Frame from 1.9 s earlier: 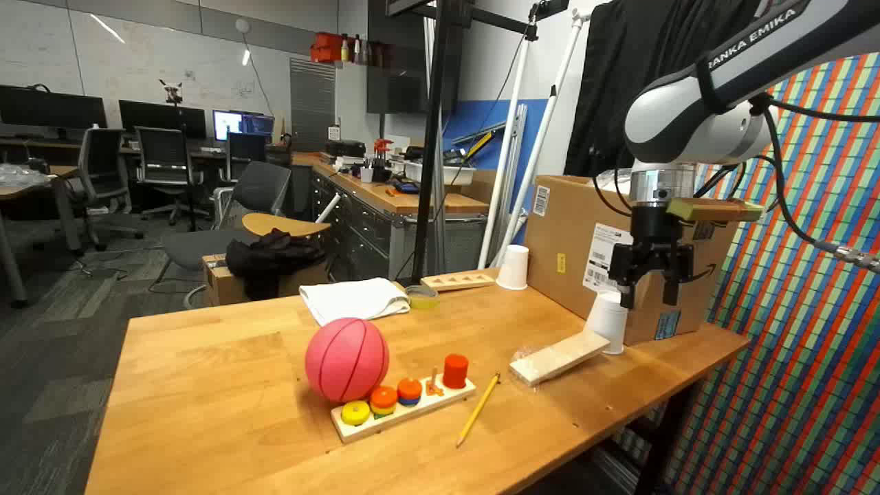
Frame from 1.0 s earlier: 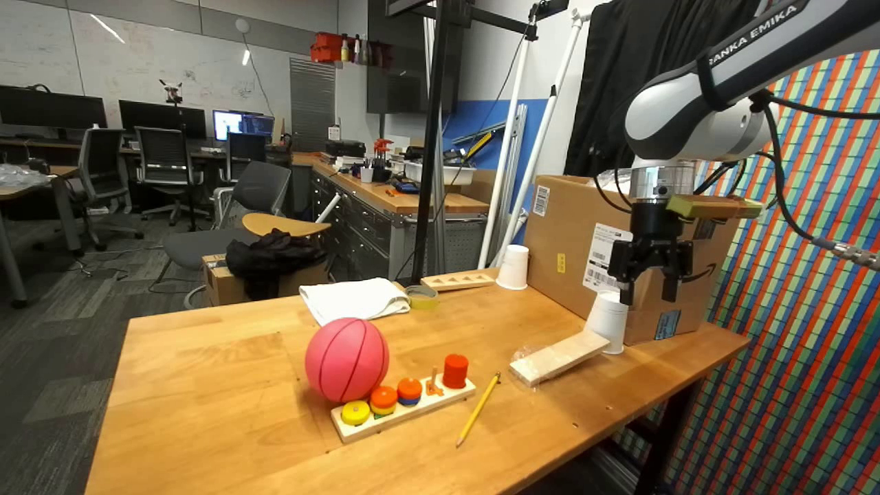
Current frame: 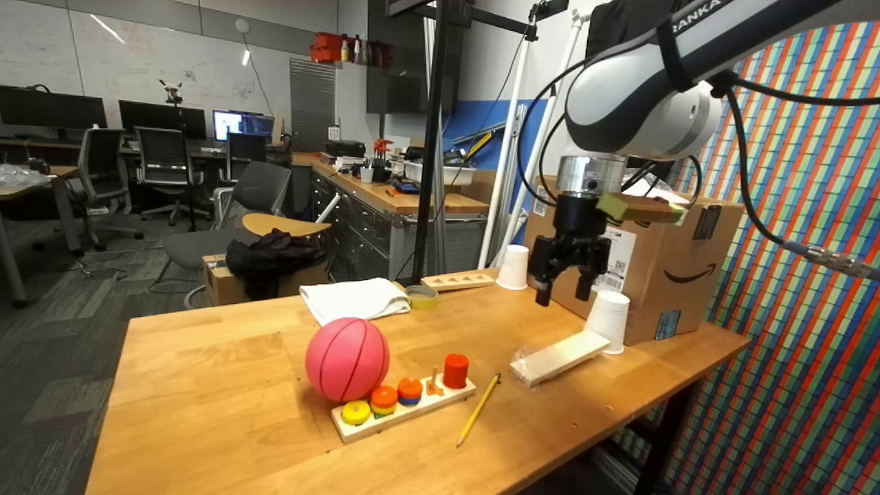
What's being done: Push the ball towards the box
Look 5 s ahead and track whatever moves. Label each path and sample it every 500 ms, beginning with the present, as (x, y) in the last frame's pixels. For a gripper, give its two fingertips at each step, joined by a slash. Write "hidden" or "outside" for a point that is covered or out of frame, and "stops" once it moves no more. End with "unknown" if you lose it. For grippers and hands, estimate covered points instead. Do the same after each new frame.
pink basketball: (348, 360) (348, 360) (348, 360) (348, 360) (348, 360) (348, 360) (348, 360) (348, 360) (370, 345) (422, 326) (497, 316)
gripper: (580, 299)/(544, 305) (505, 298)/(466, 312) (425, 302)/(377, 328) (338, 299)/(278, 335) (302, 306)/(241, 337) (308, 328)/(250, 358) (304, 341)/(242, 368) (305, 355)/(247, 380) (338, 343)/(290, 362) (459, 249)/(429, 265) (502, 231)/(474, 251)

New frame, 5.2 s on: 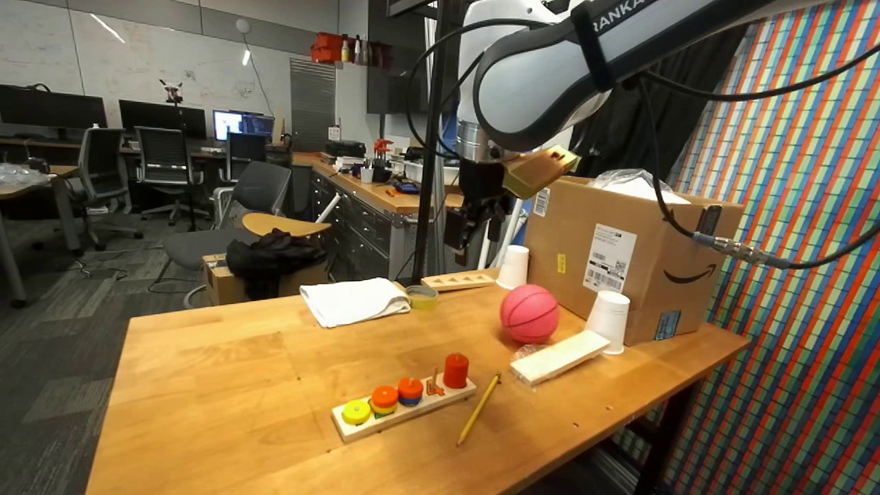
pink basketball: (529, 313) (540, 314) (551, 315) (516, 324) (495, 329) (490, 330) (494, 329) (497, 328) (514, 314) (539, 309) (563, 311)
gripper: (493, 240)/(464, 262) (490, 264)/(462, 292) (496, 279)/(470, 309) (523, 306)/(499, 333) (512, 317)/(488, 342) (492, 319)/(469, 343) (483, 328)/(461, 349) (484, 336)/(462, 357) (517, 279)/(499, 298) (562, 215)/(544, 236) (527, 240)/(510, 266)

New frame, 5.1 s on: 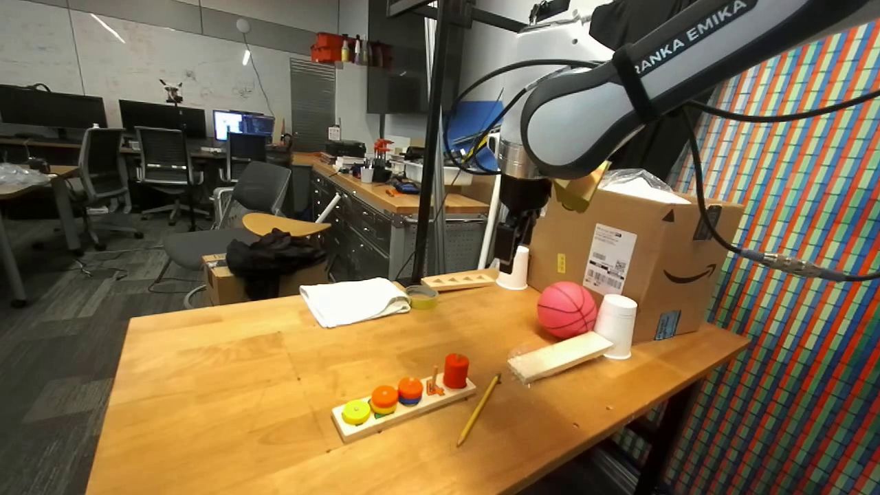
gripper: (524, 243)/(507, 270) (536, 263)/(521, 294) (552, 300)/(540, 332) (566, 318)/(554, 348) (571, 310)/(558, 337) (564, 295)/(550, 322) (565, 244)/(552, 280) (554, 220)/(543, 264) (555, 246)/(546, 292) (553, 265)/(544, 309) (556, 270)/(546, 312)

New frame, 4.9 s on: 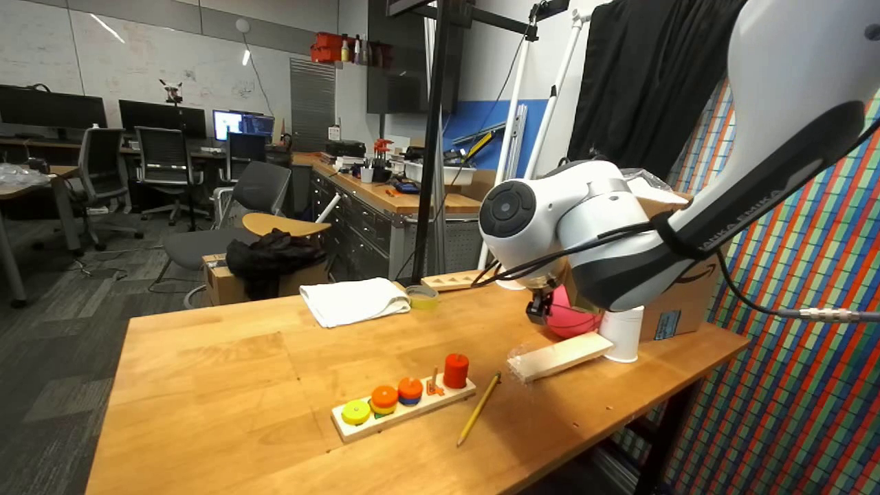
gripper: (556, 269)/(546, 311) (553, 269)/(544, 309) (548, 229)/(542, 270) (566, 233)/(558, 273) (577, 237)/(565, 278) (576, 252)/(564, 293) (573, 264)/(561, 306) (574, 267)/(561, 307) (597, 246)/(582, 283) (597, 247)/(582, 282) (607, 238)/(594, 274)

